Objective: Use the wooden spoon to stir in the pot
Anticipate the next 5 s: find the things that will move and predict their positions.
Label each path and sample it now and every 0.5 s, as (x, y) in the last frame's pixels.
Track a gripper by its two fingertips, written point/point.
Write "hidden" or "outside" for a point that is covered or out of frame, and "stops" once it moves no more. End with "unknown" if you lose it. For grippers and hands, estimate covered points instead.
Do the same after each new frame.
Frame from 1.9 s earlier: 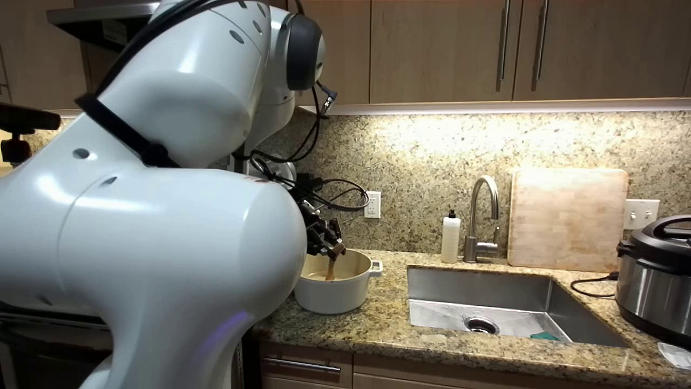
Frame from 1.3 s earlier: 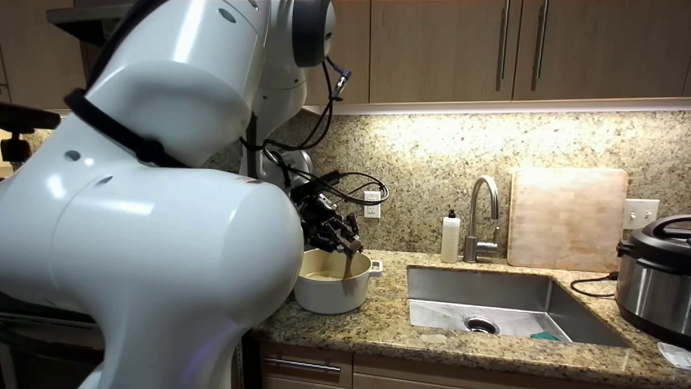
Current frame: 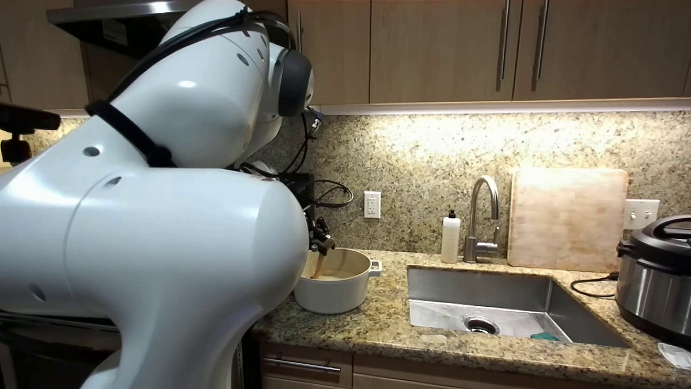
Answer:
wooden spoon: (318, 268) (340, 265) (342, 264) (328, 266) (321, 268) (340, 267) (349, 266) (344, 267) stops
gripper: (334, 247)/(327, 252) (352, 243)/(345, 248) (358, 240)/(351, 246) (341, 247)/(334, 253) (335, 246)/(328, 252) (353, 245)/(346, 250) (360, 243)/(353, 249) (344, 247)/(338, 253) (339, 247)/(333, 253) (358, 246)/(352, 253) (367, 242)/(361, 250)

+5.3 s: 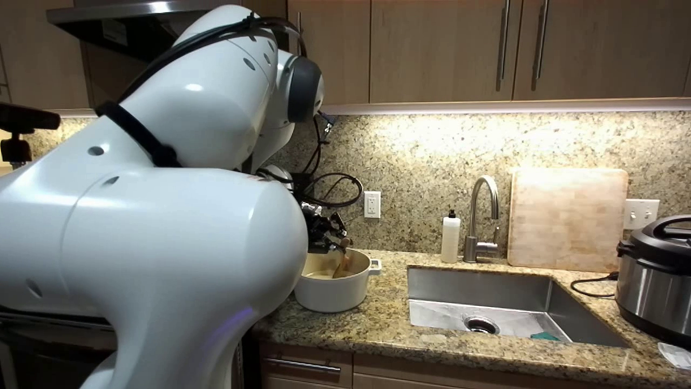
wooden spoon: (342, 265) (329, 265) (324, 268) (343, 266) (348, 264) (335, 264) (323, 262) (332, 260) (337, 260) (340, 262) (343, 265)
gripper: (352, 243)/(346, 250) (335, 245)/(330, 252) (338, 243)/(333, 250) (358, 242)/(352, 249) (359, 241)/(353, 248) (344, 241)/(339, 247) (337, 239)/(331, 243) (351, 233)/(344, 238) (353, 231)/(346, 235) (351, 237)/(344, 242) (358, 243)/(351, 247)

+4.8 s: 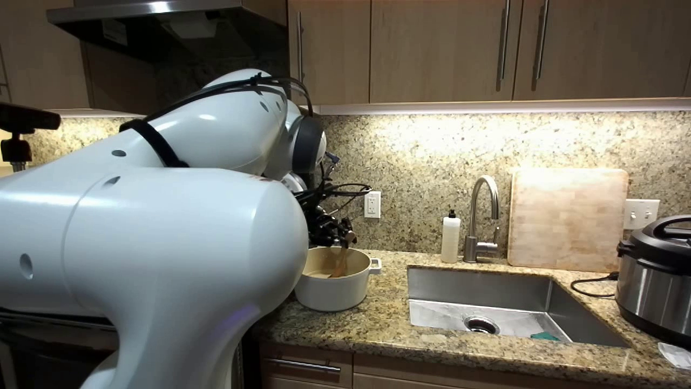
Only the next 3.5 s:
wooden spoon: (341, 263) (346, 268) (343, 273) (338, 277) stops
gripper: (355, 241)/(348, 245) (363, 248)/(356, 252) (375, 253)/(356, 262) (368, 249)/(342, 262) (370, 239)/(345, 251) (384, 252)/(352, 259) (408, 255)/(371, 258) (423, 249)/(381, 252)

